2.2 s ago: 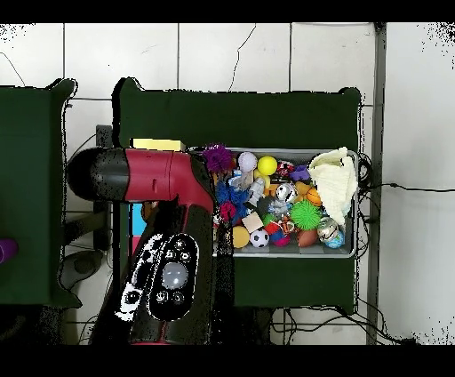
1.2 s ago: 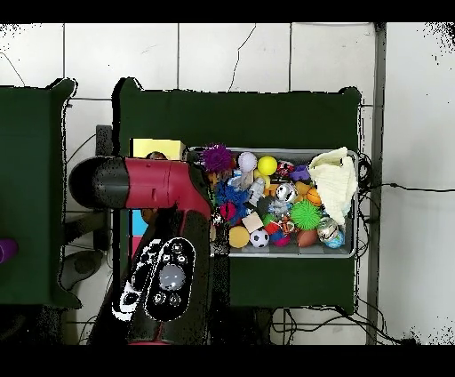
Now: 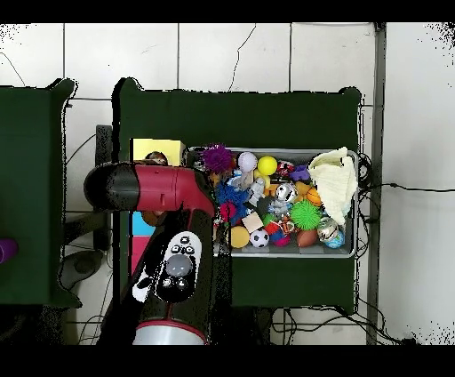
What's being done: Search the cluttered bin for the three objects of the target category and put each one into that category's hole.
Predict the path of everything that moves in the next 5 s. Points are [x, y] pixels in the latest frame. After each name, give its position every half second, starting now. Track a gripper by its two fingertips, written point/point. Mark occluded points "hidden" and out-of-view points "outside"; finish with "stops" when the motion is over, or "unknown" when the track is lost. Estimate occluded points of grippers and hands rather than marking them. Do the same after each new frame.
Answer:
gripper: [166, 168]/[166, 168] [168, 164]/[168, 164] [165, 161]/[165, 161] [162, 168]/[162, 168] [163, 167]/[163, 167] [163, 165]/[163, 165] [164, 158]/[164, 158] [164, 157]/[164, 157] [166, 162]/[166, 162] [159, 169]/[159, 169] [157, 159]/[157, 159]

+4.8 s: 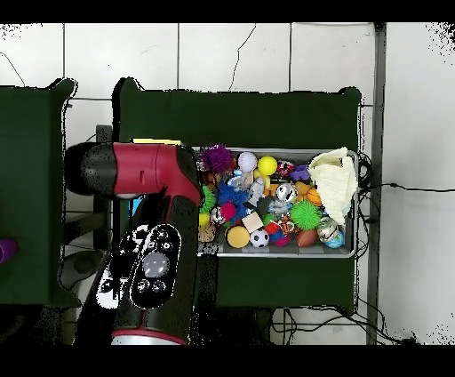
gripper: [158, 165]/[158, 165] [160, 153]/[160, 153] [184, 141]/[184, 141] [199, 133]/[199, 133] [194, 133]/[194, 133] [192, 132]/[192, 132] [202, 127]/[202, 127] [207, 121]/[207, 121] [206, 119]/[206, 119] [233, 116]/[233, 116] [296, 120]/[296, 120]

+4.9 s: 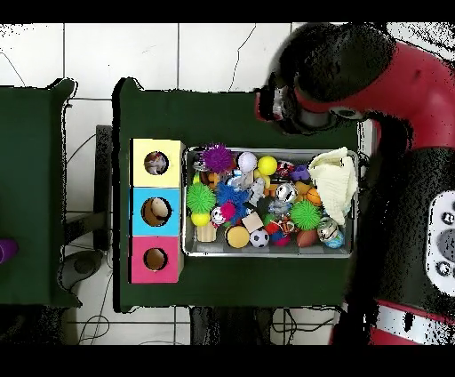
gripper: [289, 119]/[289, 119] [304, 123]/[304, 123] [275, 126]/[275, 126] [258, 143]/[258, 143] [255, 148]/[255, 148] [253, 143]/[253, 143] [249, 138]/[249, 138] [241, 148]/[241, 148] [244, 151]/[244, 151] [246, 156]/[246, 156] [245, 164]/[245, 164]

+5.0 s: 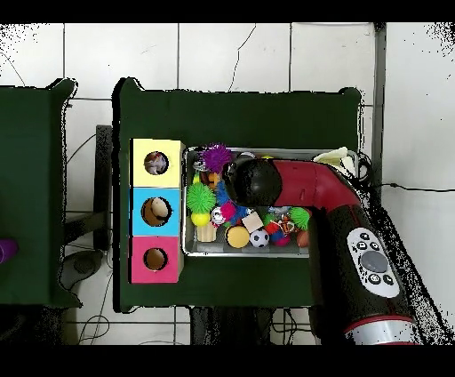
gripper: [245, 164]/[245, 164] [246, 162]/[246, 162] [244, 165]/[252, 163] [239, 173]/[253, 170] [241, 171]/[256, 168] [238, 171]/[252, 169] [229, 172]/[243, 169] [217, 170]/[230, 167] [220, 161]/[233, 157] [221, 160]/[234, 157] [230, 158]/[230, 158]

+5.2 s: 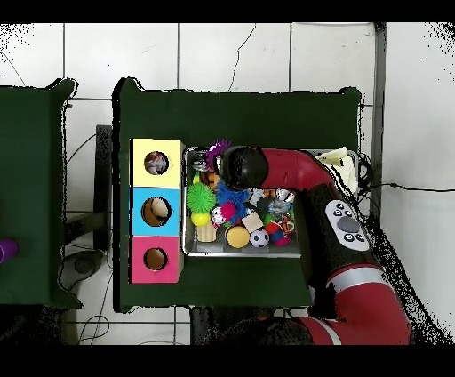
purple spiky ball: [220, 153] [228, 148] [242, 144] [249, 142] [244, 149] [252, 135] [264, 87] [239, 77] [208, 84] [184, 89] [191, 93]
gripper: [230, 158]/[230, 158] [237, 158]/[237, 158] [253, 154]/[253, 154] [261, 153]/[261, 153] [256, 159]/[256, 159] [246, 163]/[261, 160] [244, 159]/[259, 156] [232, 166]/[247, 162] [226, 181]/[240, 177] [234, 194]/[248, 190] [242, 208]/[256, 204]

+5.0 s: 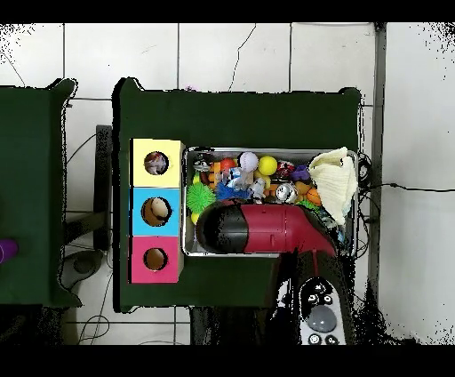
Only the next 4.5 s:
gripper: [242, 208]/[256, 203] [234, 213]/[248, 208] [223, 211]/[237, 207] [218, 202]/[231, 197] [214, 204]/[227, 200] [212, 202]/[225, 198] [211, 203]/[224, 198] [212, 207]/[224, 202] [220, 205]/[233, 201] [224, 206]/[237, 202]

